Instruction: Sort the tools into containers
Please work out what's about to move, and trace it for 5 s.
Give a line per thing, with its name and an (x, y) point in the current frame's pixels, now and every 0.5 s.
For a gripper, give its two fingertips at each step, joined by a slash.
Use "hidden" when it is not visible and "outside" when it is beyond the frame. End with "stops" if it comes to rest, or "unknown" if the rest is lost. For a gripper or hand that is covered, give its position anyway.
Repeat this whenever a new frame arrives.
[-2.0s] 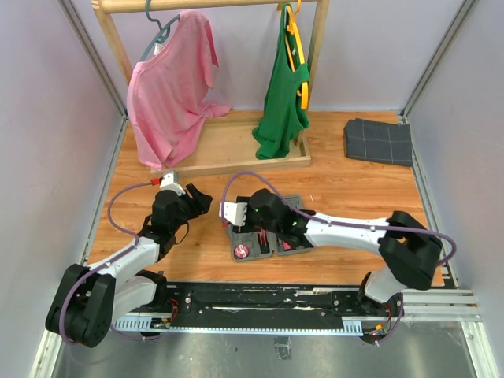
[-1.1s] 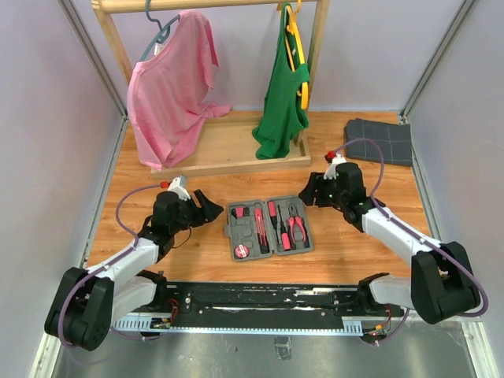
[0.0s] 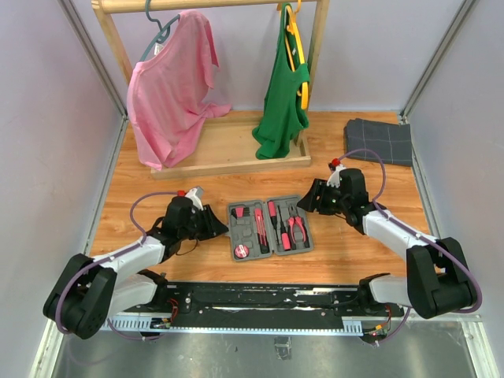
grey tool case with pink tools: (270, 228) (272, 228) (274, 228) (276, 227) (277, 223) (280, 217) (277, 217) (275, 219) (275, 221) (273, 226) (272, 228)
robot's left gripper: (223, 230)/(228, 229) (226, 228)/(227, 228) (229, 227)/(230, 227) (231, 226)/(232, 226) (234, 224)/(235, 224) (244, 223)/(244, 223) (245, 223)/(246, 223) (248, 224)/(249, 223) stops
robot's right gripper: (298, 204)/(309, 205) (300, 209)/(313, 212) (298, 216)/(310, 222) (298, 216)/(309, 220) (300, 212)/(312, 217) (297, 196)/(308, 198) (289, 196)/(299, 197) (280, 196)/(290, 197) (268, 200)/(278, 199) (274, 201)/(286, 201) (284, 214)/(300, 214)

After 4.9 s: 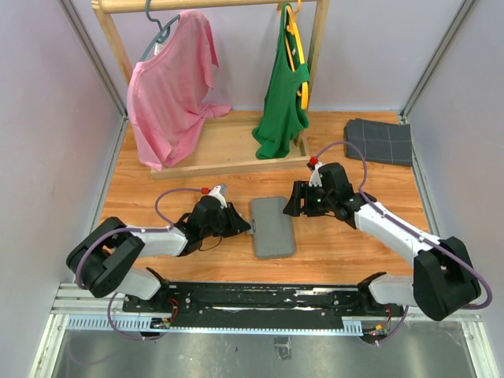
grey tool case with pink tools: (272, 228) (272, 228) (271, 228) (269, 227) (267, 224) (263, 221) (260, 220) stops
robot's left gripper: (248, 227)/(250, 226) (242, 225)/(253, 223) (246, 229)/(261, 225) (248, 228)/(262, 226) (247, 221)/(260, 221) (245, 216)/(257, 217) (243, 212)/(254, 213) (226, 194)/(246, 195) (198, 187)/(220, 183) (179, 197)/(205, 188) (178, 202)/(203, 192)
robot's right gripper: (284, 211)/(299, 211) (281, 222)/(295, 223) (276, 221)/(287, 223) (274, 222)/(285, 224) (271, 220)/(282, 222) (267, 217)/(279, 221) (265, 216)/(277, 220) (272, 218)/(290, 218) (301, 197)/(328, 193) (334, 202)/(364, 205) (349, 203)/(378, 211)

